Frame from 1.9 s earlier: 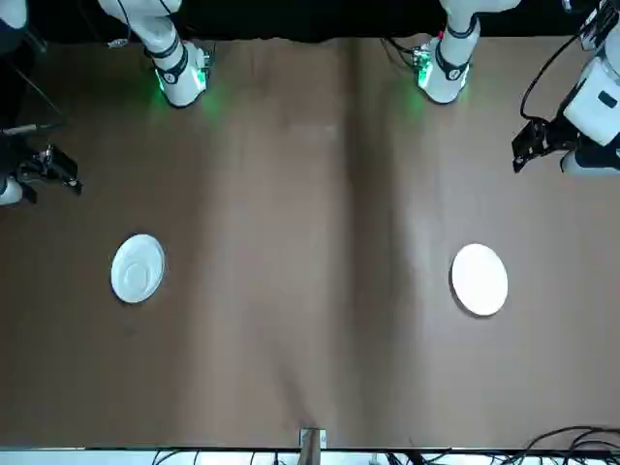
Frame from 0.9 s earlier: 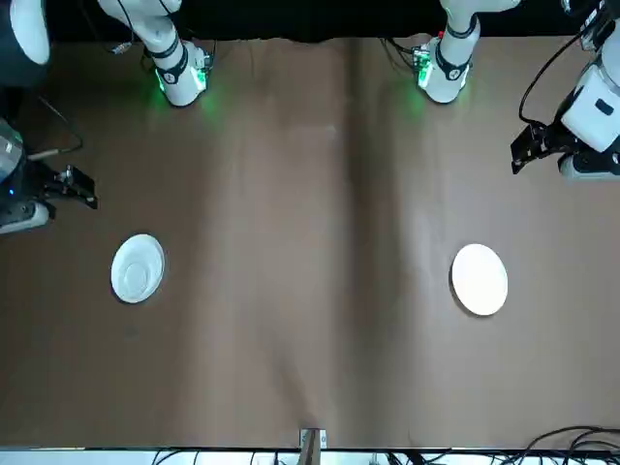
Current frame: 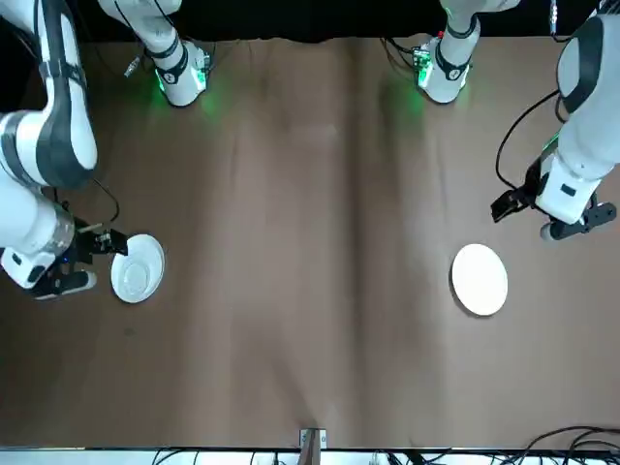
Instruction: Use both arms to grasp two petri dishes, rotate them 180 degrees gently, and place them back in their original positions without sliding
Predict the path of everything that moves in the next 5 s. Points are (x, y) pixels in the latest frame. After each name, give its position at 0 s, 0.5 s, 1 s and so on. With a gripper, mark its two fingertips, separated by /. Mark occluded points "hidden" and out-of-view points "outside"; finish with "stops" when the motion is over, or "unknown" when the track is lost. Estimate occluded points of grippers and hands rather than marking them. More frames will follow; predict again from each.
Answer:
left gripper: (95, 276)/(54, 285) (107, 292)/(68, 298) (117, 295)/(79, 300) (126, 297)/(91, 304) (115, 302)/(80, 306) (102, 306)/(68, 303) (104, 311)/(73, 297) (99, 314)/(71, 294) (85, 316)/(64, 288) (70, 313)/(61, 280) (73, 307)/(73, 273)
right gripper: (544, 234)/(586, 222) (512, 253)/(552, 256) (491, 255)/(520, 280) (479, 257)/(502, 293) (477, 257)/(499, 292) (474, 256)/(493, 289) (474, 254)/(491, 284) (472, 253)/(488, 281) stops

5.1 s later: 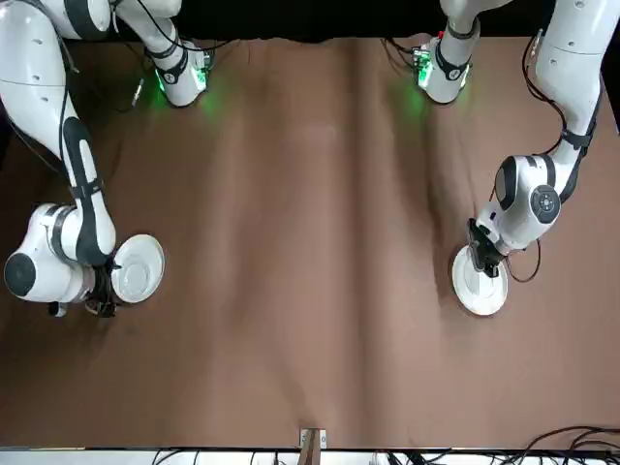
clear petri dish: (136, 278) (136, 278) (136, 277) (136, 274) (136, 272) (136, 270) (132, 272) (122, 276) (110, 274) (98, 274) (89, 283)
left gripper: (74, 306)/(76, 272) (82, 301)/(87, 268) (112, 297)/(121, 267) (124, 295)/(133, 269) (129, 292)/(134, 265) (133, 288)/(133, 256) (132, 290)/(126, 257) (124, 293)/(115, 260) (115, 290)/(101, 259) (106, 289)/(86, 262) (102, 290)/(74, 276)
right gripper: (471, 257)/(487, 279) (468, 259)/(488, 284) (468, 260)/(491, 289) (470, 265)/(496, 290) (472, 277)/(500, 285) (478, 293)/(498, 274) (488, 298)/(483, 265) (489, 298)/(478, 264) (490, 299)/(480, 264) (492, 301)/(487, 265) (497, 306)/(511, 278)

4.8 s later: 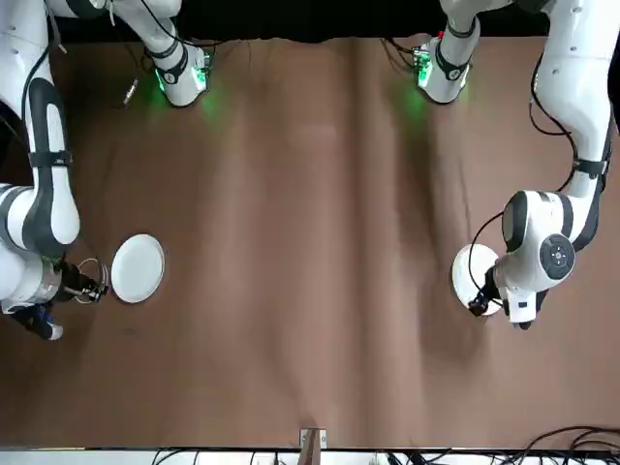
clear petri dish: (91, 281) (86, 285) (93, 283) (103, 284) (111, 283) (121, 280) (131, 276) (136, 273) stops
left gripper: (103, 292)/(77, 271) (101, 287)/(70, 284) (107, 275)/(78, 293) (111, 270)/(95, 302) (118, 266)/(105, 302) (125, 261)/(116, 297) (132, 256)/(126, 292) (135, 254)/(131, 289) (136, 251)/(133, 290) (128, 248)/(124, 291) (114, 245)/(108, 289)
right gripper: (499, 306)/(500, 268) (494, 306)/(528, 292) (505, 293)/(546, 290) (507, 278)/(550, 285) (528, 244)/(570, 252) (582, 190)/(607, 198) (596, 164)/(618, 173) (600, 145)/(618, 156) (597, 141)/(618, 152) (574, 168)/(610, 174) (566, 182)/(606, 186)

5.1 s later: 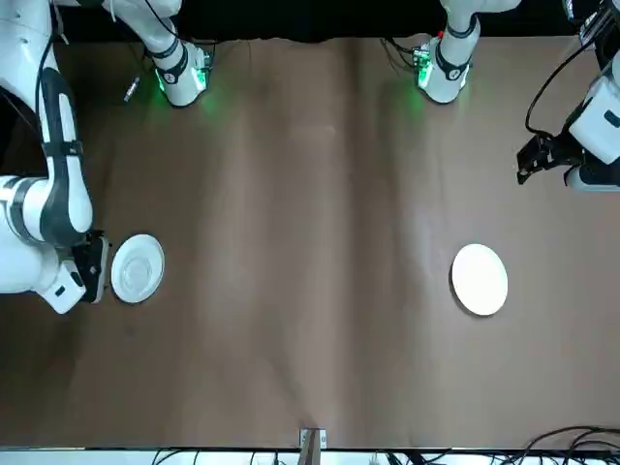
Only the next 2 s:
left gripper: (111, 245)/(106, 289) (98, 255)/(87, 300) (87, 253)/(59, 293) (67, 241)/(29, 265) (39, 217)/(2, 217)

